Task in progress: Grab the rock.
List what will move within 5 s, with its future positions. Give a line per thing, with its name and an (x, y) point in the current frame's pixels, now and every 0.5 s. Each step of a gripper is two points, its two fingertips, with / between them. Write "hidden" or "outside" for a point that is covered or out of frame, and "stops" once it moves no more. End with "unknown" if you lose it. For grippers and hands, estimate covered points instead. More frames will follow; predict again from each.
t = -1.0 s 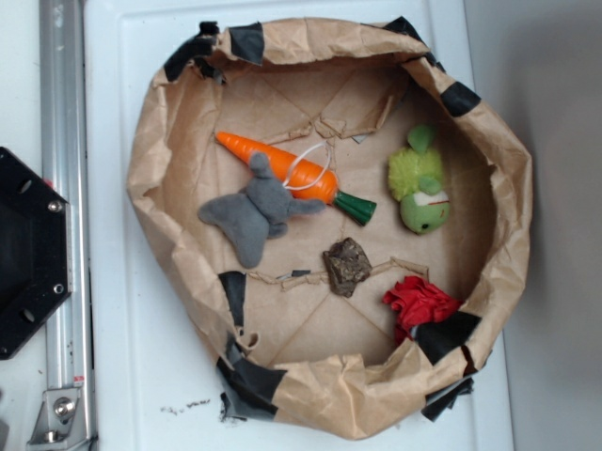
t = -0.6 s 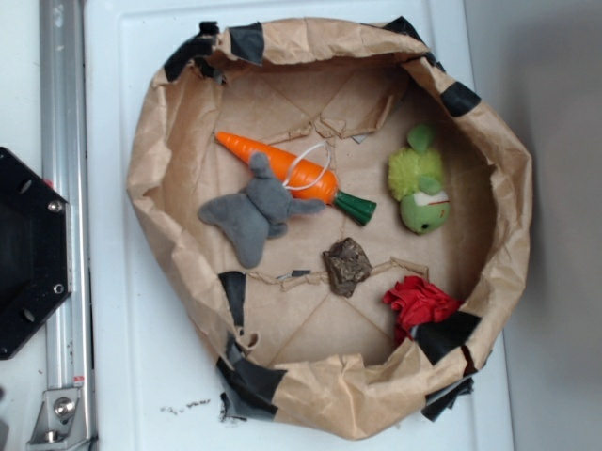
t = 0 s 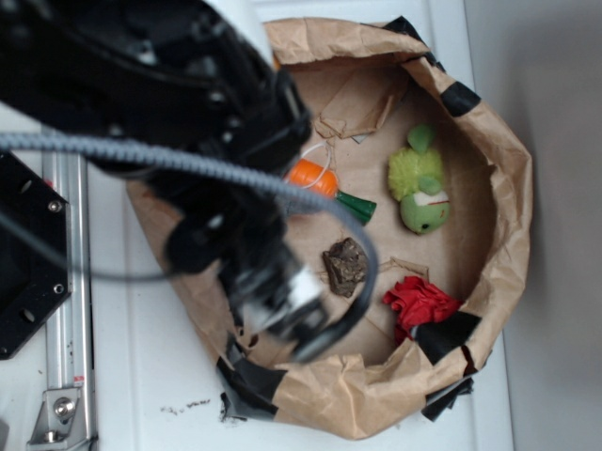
orange toy carrot: (295, 176) hidden (305, 154) hidden hidden hidden hidden hidden hidden hidden (287, 163)
gray plush animal: (256, 210) (256, 210) hidden hidden (244, 203) (244, 203) (244, 203) (244, 203) hidden hidden hidden
robot gripper: (245, 250)/(275, 210) (302, 244)/(352, 212) (311, 250)/(366, 220) (310, 238)/(369, 233) (294, 211)/(359, 218) (292, 192)/(358, 196) (309, 216)/(371, 223) (314, 251)/(372, 260) (313, 260)/(372, 271) (320, 261)/(374, 270) (325, 262)/(374, 270)

